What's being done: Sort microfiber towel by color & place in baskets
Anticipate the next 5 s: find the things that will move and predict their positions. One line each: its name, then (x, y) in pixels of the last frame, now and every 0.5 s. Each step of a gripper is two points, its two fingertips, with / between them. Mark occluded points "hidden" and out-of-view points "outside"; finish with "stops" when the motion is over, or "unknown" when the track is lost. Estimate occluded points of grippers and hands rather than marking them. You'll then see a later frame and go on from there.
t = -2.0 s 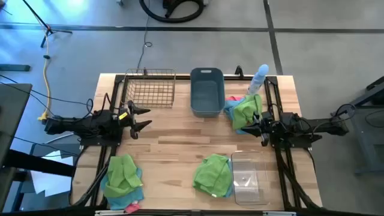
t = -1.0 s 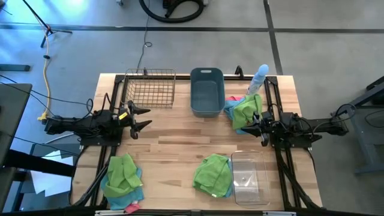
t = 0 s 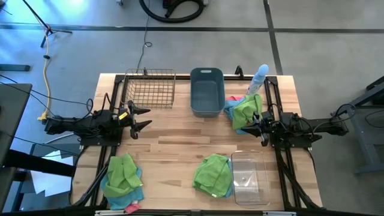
robot's left gripper: (151, 111)/(152, 121) (151, 111)/(152, 121) (151, 111)/(152, 121) (149, 110)/(150, 120) (135, 94)/(133, 100) (137, 95)/(133, 100) (139, 96)/(136, 99) (153, 112)/(155, 119) (142, 137)/(140, 148) (127, 166)/(122, 177) (120, 172)/(119, 183)

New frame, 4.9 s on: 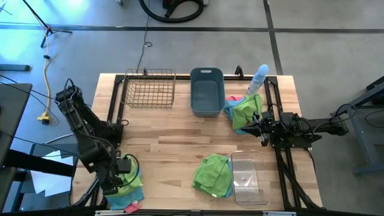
green microfiber towel: (122, 175) (122, 175) (122, 175) (122, 174) (123, 174) (130, 169) (157, 146) (165, 100) (153, 76) (149, 64) (149, 75)
robot's left gripper: (119, 172)/(118, 184) (121, 173)/(118, 185) (122, 172)/(121, 183) (121, 178)/(121, 178) (120, 175)/(120, 175) (132, 160)/(132, 160) (155, 129)/(155, 129) (161, 83)/(161, 83) (141, 54)/(141, 54) (140, 54)/(141, 54) (139, 67)/(139, 67)

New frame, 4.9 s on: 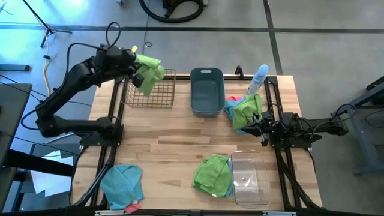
green microfiber towel: (149, 73) (149, 84) (151, 83) (153, 84) (152, 87) (152, 91) stops
robot's left gripper: (140, 65)/(140, 65) (141, 77)/(141, 77) (145, 69)/(145, 69) (147, 70)/(147, 70) (146, 76)/(146, 76) (145, 85)/(145, 85) (148, 91)/(148, 91) (147, 91)/(151, 91) (146, 91)/(154, 91) (144, 86)/(151, 86) (164, 90)/(169, 92)

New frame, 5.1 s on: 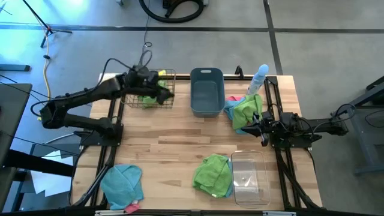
robot's left gripper: (171, 93)/(175, 97) (173, 126)/(170, 133) (169, 118)/(167, 126) (169, 114)/(168, 122) (169, 113)/(168, 121) (162, 104)/(161, 113) (157, 101)/(157, 110) (157, 99)/(157, 109) (157, 98)/(157, 109) (156, 96)/(158, 106) (157, 93)/(158, 103)
robot's right gripper: (241, 129)/(241, 129) (241, 129)/(241, 129) (241, 129)/(241, 129) (242, 127)/(242, 127) (254, 103)/(254, 103) (238, 101)/(240, 100) (243, 105)/(253, 108) (241, 104)/(251, 109) (242, 106)/(249, 109) (250, 107)/(251, 107) (244, 91)/(244, 91)

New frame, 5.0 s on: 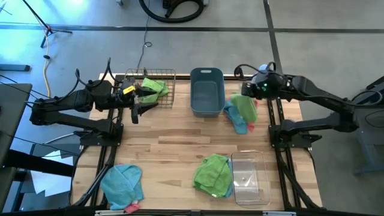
green microfiber towel: (245, 106) (220, 107) (198, 101) (176, 95) (162, 89) (156, 88) (155, 91) stops
robot's left gripper: (157, 93)/(158, 103) (156, 89)/(158, 99) (149, 84)/(150, 94) stops
robot's right gripper: (244, 91)/(244, 91) (221, 93)/(221, 93) (183, 94)/(183, 94) (169, 84)/(169, 84) (164, 74)/(164, 74) (147, 74)/(147, 74) (156, 82)/(156, 82) (159, 90)/(159, 90) (158, 93)/(162, 90) (168, 82)/(174, 75) (194, 83)/(200, 74)

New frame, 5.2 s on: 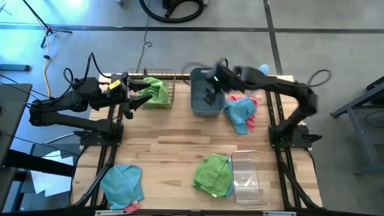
green microfiber towel: (213, 175) (213, 175) (213, 175) (213, 175) (213, 176) (213, 176) (199, 165) (181, 152) (171, 142) (173, 140) (174, 137)
robot's left gripper: (151, 85)/(152, 95) (153, 84)/(155, 94) (162, 96)/(163, 104) (166, 106)/(166, 116) (166, 106)/(166, 116) (166, 105)/(166, 116) (165, 103)/(166, 114) (157, 104)/(155, 115) (157, 111)/(153, 122) (168, 123)/(163, 133) (174, 130)/(169, 141)
robot's right gripper: (205, 94)/(211, 85) (213, 138)/(216, 129) (214, 173)/(212, 161) (209, 177)/(209, 165) (211, 176)/(211, 164) (216, 173)/(216, 166) (214, 166)/(214, 166) (193, 145)/(193, 145) (172, 128)/(172, 128) (168, 124)/(168, 124) (167, 124)/(167, 124)

